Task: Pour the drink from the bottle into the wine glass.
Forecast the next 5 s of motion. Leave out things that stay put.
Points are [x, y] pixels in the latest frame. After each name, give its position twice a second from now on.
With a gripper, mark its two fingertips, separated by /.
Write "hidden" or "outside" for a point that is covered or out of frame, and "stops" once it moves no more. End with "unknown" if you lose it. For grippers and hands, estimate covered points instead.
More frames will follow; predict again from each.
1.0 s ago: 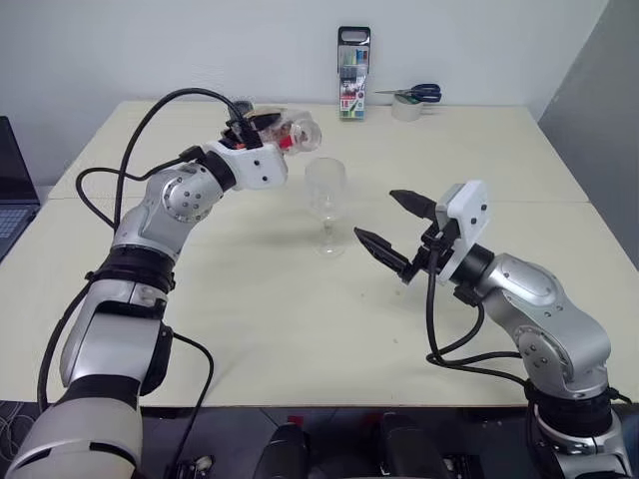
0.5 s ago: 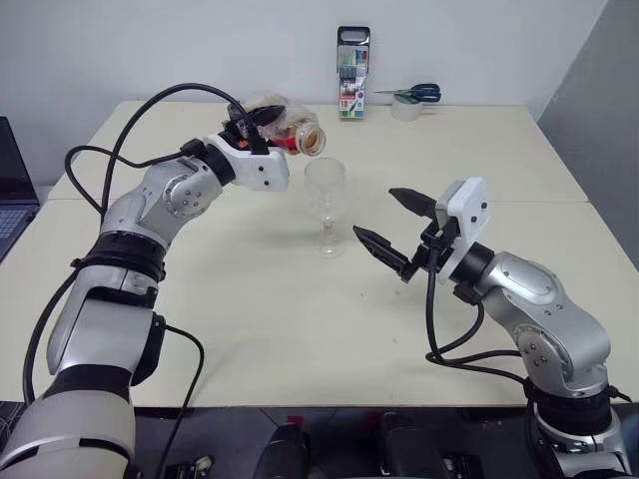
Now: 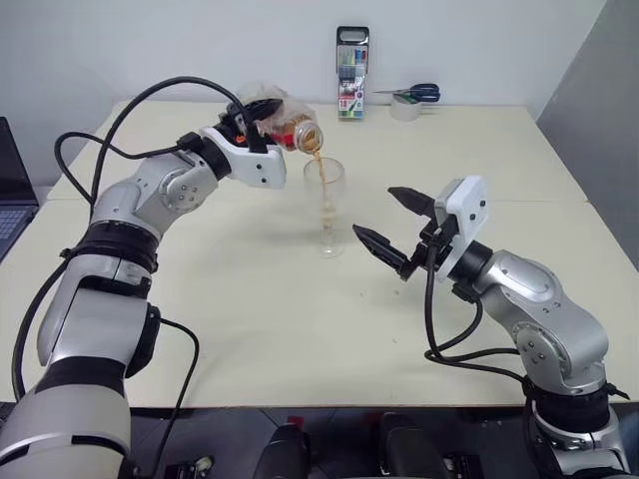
clear plastic bottle with red stripe: [277, 117] [275, 112] [274, 107] [273, 101] [274, 103] [279, 103] [237, 148] [195, 193] [184, 206] stops
left gripper: [283, 100]/[268, 137] [281, 96]/[265, 132] [281, 91]/[264, 127] [281, 84]/[263, 120] [281, 86]/[264, 122] [284, 84]/[271, 120] [246, 138]/[222, 158] [209, 192]/[173, 196] [208, 213]/[156, 214] [209, 242]/[147, 242] [207, 261]/[143, 261]
right gripper: [352, 225]/[387, 189] [348, 227]/[383, 192] [344, 231]/[379, 196] [339, 237]/[373, 204] [339, 238]/[374, 205] [337, 239]/[371, 206] [326, 251]/[356, 212] [315, 262]/[341, 219] [310, 267]/[334, 222] [341, 272]/[371, 241] [381, 265]/[417, 251]

